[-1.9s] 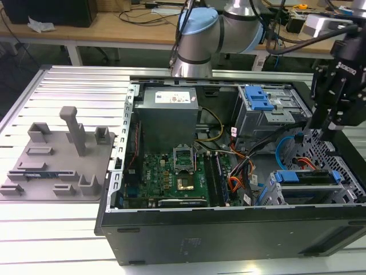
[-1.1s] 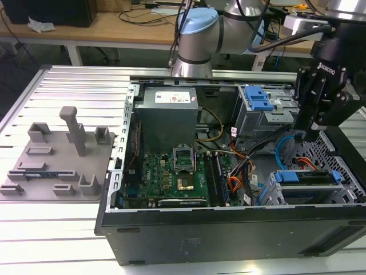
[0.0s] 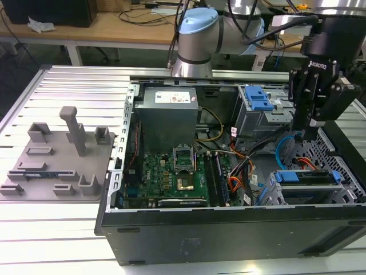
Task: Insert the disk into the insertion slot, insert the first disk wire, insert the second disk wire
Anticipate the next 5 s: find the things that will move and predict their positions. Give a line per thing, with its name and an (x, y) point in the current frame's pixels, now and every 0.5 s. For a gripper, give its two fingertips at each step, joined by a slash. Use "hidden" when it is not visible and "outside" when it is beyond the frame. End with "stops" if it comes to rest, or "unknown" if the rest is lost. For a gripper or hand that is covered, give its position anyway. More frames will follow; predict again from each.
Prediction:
gripper: (298, 131)/(309, 140) (296, 129)/(306, 137) (296, 131)/(307, 139) (297, 134)/(308, 142) (298, 136)/(309, 143) (297, 136)/(308, 143) (300, 138)/(304, 141) (298, 140)/(302, 142) stops

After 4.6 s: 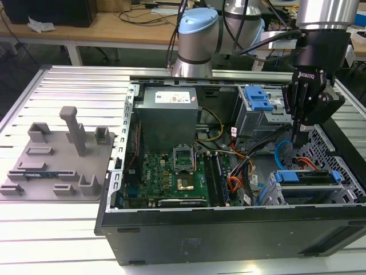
gripper: (297, 142)/(299, 144) (299, 143)/(301, 144) (305, 143)/(307, 145) (303, 142)/(305, 144) (302, 142)/(303, 144) (300, 141)/(302, 143) (299, 139)/(300, 141) (300, 140)/(302, 143) (303, 142)/(304, 144) (306, 143)/(307, 146) (309, 149)/(311, 151)

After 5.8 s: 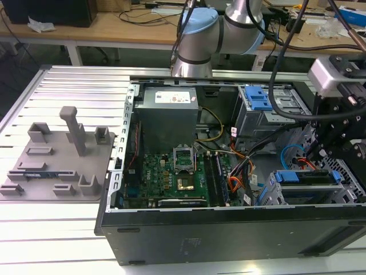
gripper: (313, 155)/(314, 158) (313, 157)/(315, 160) (313, 157)/(315, 160) (313, 157)/(315, 160) (313, 157)/(315, 160) (313, 158)/(315, 161) (314, 159)/(316, 162) (315, 161)/(316, 164) stops

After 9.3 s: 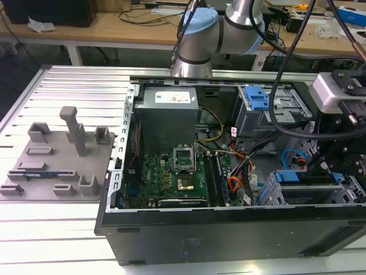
gripper: (314, 166)/(316, 169) (314, 167)/(316, 170) (314, 167)/(315, 171) (314, 168)/(315, 172) (313, 170)/(314, 173) (311, 170)/(312, 174) (309, 166)/(314, 176) (315, 156)/(321, 170) (324, 145)/(331, 159) (328, 151)/(328, 151) (328, 151)/(328, 151)

